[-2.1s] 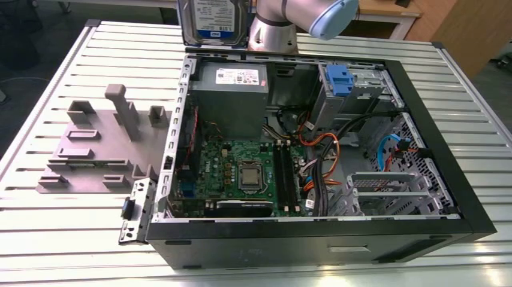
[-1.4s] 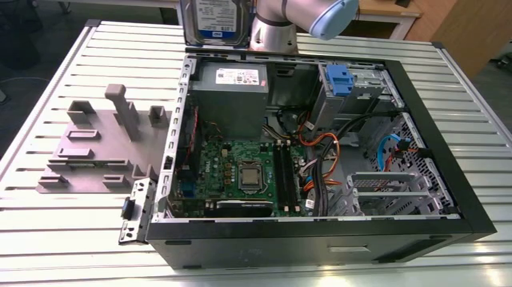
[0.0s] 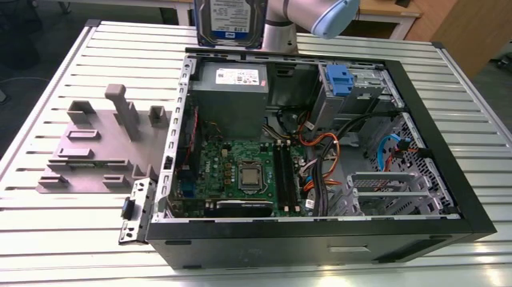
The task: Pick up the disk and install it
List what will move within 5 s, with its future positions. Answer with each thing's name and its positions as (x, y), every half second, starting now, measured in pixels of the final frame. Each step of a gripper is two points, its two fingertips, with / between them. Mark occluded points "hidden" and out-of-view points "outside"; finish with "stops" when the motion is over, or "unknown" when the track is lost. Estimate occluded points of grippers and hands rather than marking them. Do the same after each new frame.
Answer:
hard disk in blue caddy: (230, 11) (232, 11) (233, 11) (234, 11) (236, 11) (237, 11) (239, 11) (240, 11) (241, 11) stops

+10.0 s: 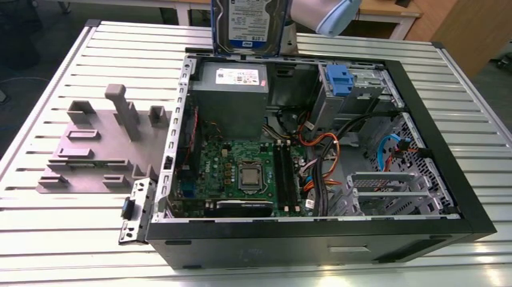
hard disk in blue caddy: (249, 18) (249, 21) (249, 22) (249, 24) (250, 26) (250, 28) (250, 30) (251, 31) (251, 34) (252, 36) (252, 38)
gripper: outside outside outside outside outside outside outside outside/(222, 2) outside/(222, 5) outside/(222, 7) outside/(222, 9)

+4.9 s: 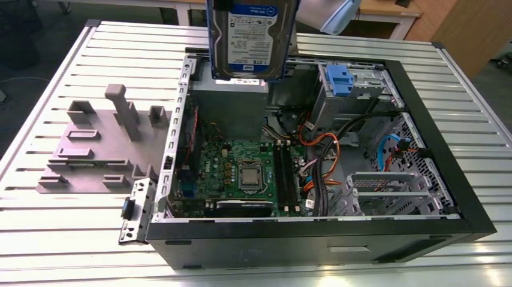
hard disk in blue caddy: (252, 37) (252, 38) (252, 39) (253, 40) (253, 40) (256, 41) (262, 41) (269, 41) stops
gripper: outside/(222, 8) outside/(222, 11) (223, 1)/(222, 12) (223, 1)/(222, 12) (223, 1)/(222, 12) (225, 1)/(224, 12) (234, 1)/(233, 13) (240, 2)/(240, 13) stops

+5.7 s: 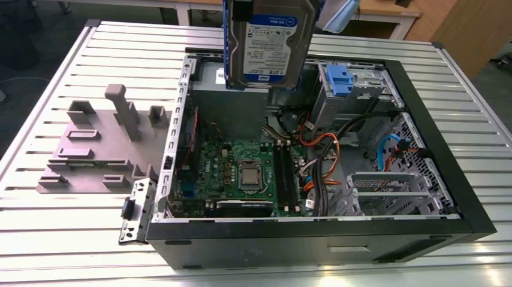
hard disk in blue caddy: (270, 45) (271, 47) (276, 48) (284, 49) (290, 49) (293, 49) stops
gripper: (240, 7)/(240, 19) (240, 9)/(240, 21) (245, 9)/(245, 21) (255, 10)/(256, 22) (263, 11)/(264, 23) stops

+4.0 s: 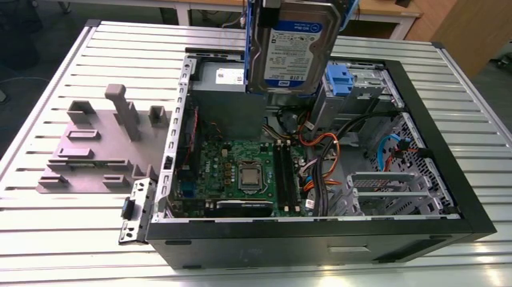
hard disk in blue caddy: (294, 50) (294, 51) (294, 52) (294, 52) (294, 53) (294, 54) (294, 54) (295, 55) (295, 56) (296, 60) (297, 63)
gripper: (264, 12)/(265, 24) (264, 13)/(265, 25) (264, 14)/(265, 26) (264, 15)/(265, 28) (264, 17)/(266, 29) (264, 17)/(266, 30) (264, 17)/(266, 30) (264, 17)/(266, 30) (265, 20)/(266, 33) (265, 26)/(267, 40) (266, 32)/(267, 47)

